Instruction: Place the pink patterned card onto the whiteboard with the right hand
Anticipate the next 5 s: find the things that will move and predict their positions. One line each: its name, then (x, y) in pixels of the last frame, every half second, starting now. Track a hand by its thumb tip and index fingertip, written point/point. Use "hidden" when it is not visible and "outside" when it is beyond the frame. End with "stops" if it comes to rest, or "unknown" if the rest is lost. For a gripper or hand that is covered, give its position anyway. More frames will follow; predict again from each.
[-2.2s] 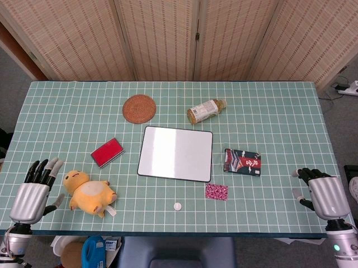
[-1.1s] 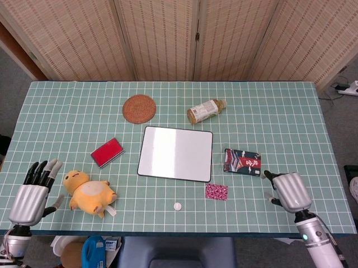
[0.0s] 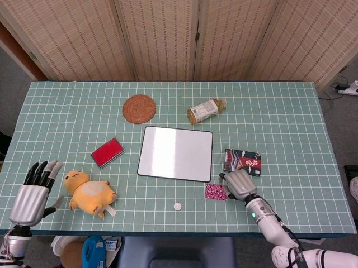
pink patterned card: (216, 192) (216, 193) (215, 195) (212, 199) (211, 199) (212, 199) (212, 199) (211, 198) (209, 189) (199, 170) (188, 159)
right robot hand: (225, 188)/(222, 179) (221, 189)/(216, 181) (217, 193)/(212, 183) (214, 199)/(207, 186) (218, 204)/(207, 187) (217, 205)/(207, 188) (217, 205)/(207, 188) (217, 205)/(208, 187) (214, 196)/(207, 181) (204, 176)/(197, 161) (195, 169)/(187, 151)

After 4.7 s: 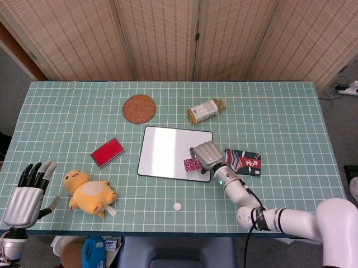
pink patterned card: (195, 164) (184, 156) stops
small round white magnet: (177, 207) (177, 207) (177, 207) (177, 207) (177, 207) (177, 206) (177, 206) (180, 193) (186, 164) (186, 156) (187, 155)
right robot hand: (199, 170)/(193, 156) (193, 169)/(182, 147) (186, 191)/(171, 173) (181, 208)/(165, 195) (184, 211)/(168, 200) (184, 211)/(170, 201) (182, 210)/(170, 200) (183, 197)/(174, 187) (190, 168)/(183, 158) (190, 161)/(184, 152) (191, 160)/(184, 150)

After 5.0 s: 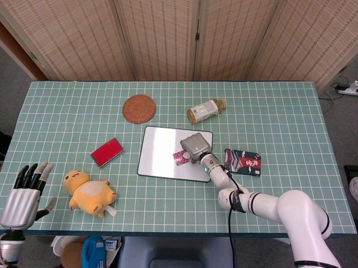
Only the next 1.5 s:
left robot hand: (55, 198)/(52, 164) (56, 197)/(53, 163) (58, 194)/(54, 160) (59, 191)/(54, 157)
right robot hand: (191, 160)/(184, 150) (199, 156)/(192, 143) (242, 165)/(232, 146) (285, 177)/(281, 159)

